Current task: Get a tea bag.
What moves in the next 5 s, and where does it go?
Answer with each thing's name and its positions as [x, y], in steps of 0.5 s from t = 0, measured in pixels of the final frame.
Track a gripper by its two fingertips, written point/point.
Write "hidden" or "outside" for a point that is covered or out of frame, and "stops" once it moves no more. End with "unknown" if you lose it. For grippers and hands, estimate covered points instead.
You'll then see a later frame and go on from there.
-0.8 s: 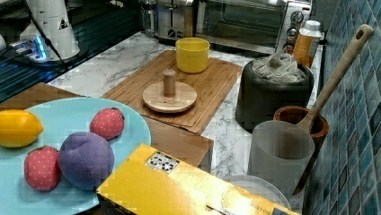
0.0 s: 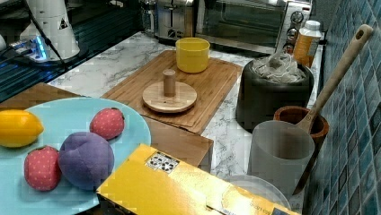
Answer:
black robot gripper: outside outside outside [222, 44]/[255, 38] [252, 43]/[286, 35] [251, 51]/[284, 44] [251, 59]/[281, 54] [259, 63]/[279, 60] [273, 64]/[276, 63] outside outside

